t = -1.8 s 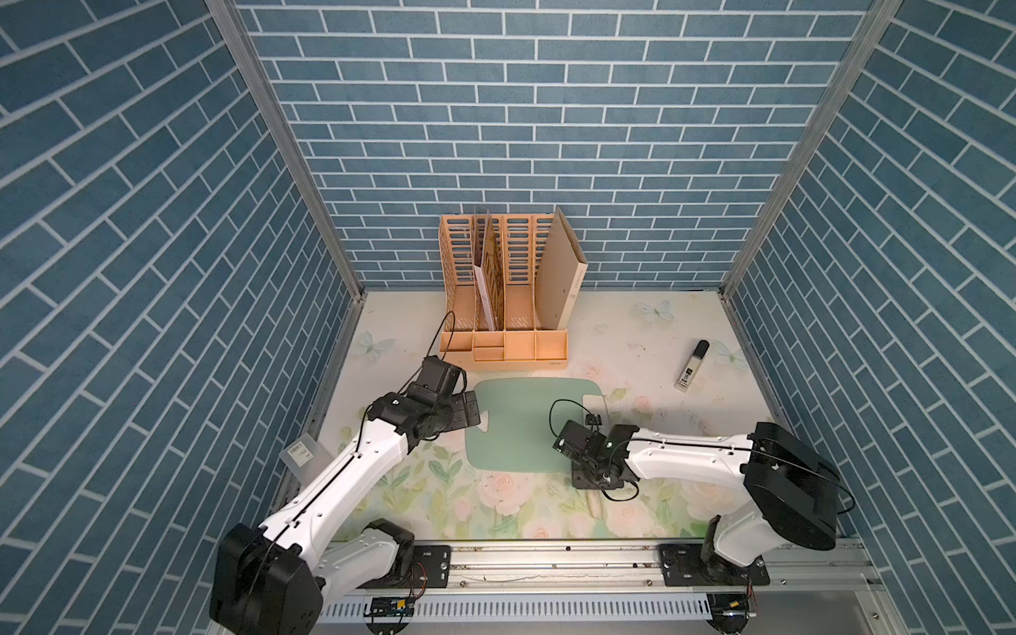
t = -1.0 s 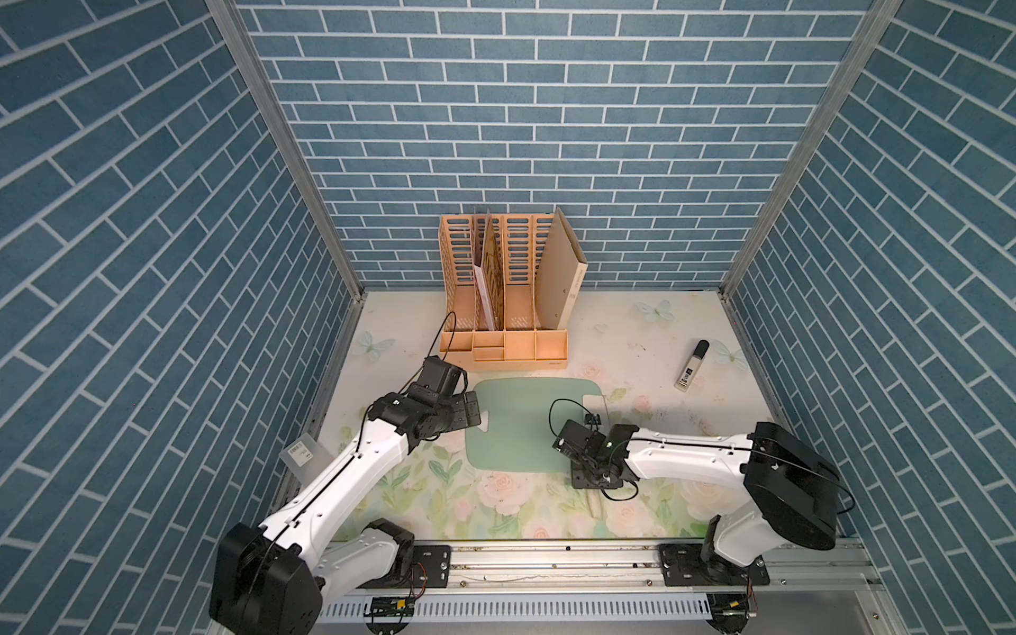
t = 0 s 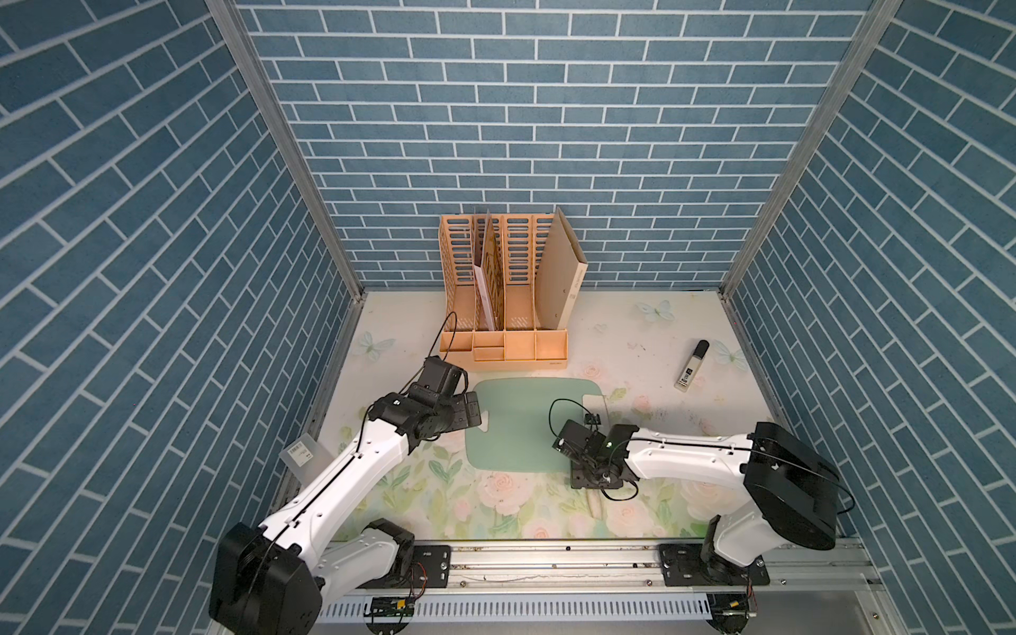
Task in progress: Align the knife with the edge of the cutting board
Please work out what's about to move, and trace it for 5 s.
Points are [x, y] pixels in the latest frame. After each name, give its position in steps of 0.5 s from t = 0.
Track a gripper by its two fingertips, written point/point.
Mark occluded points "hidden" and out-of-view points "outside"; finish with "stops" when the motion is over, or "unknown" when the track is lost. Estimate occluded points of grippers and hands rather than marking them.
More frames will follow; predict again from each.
left gripper: [473, 398]/[478, 422] [473, 398]/[478, 422] [473, 398]/[478, 422] [473, 398]/[478, 422] [473, 398]/[478, 422] [473, 398]/[478, 422] [474, 396]/[479, 420] [475, 391]/[481, 416] [476, 386]/[483, 413] [409, 383]/[456, 379] [392, 388]/[439, 384]
right gripper: [579, 478]/[603, 478] [581, 479]/[606, 479] [581, 479]/[608, 479] [580, 482]/[613, 482] [578, 461]/[611, 462] [613, 397]/[627, 416] [645, 371]/[647, 390] [652, 386]/[657, 384] [659, 402]/[667, 378] [677, 386]/[721, 392] [684, 388]/[732, 396]

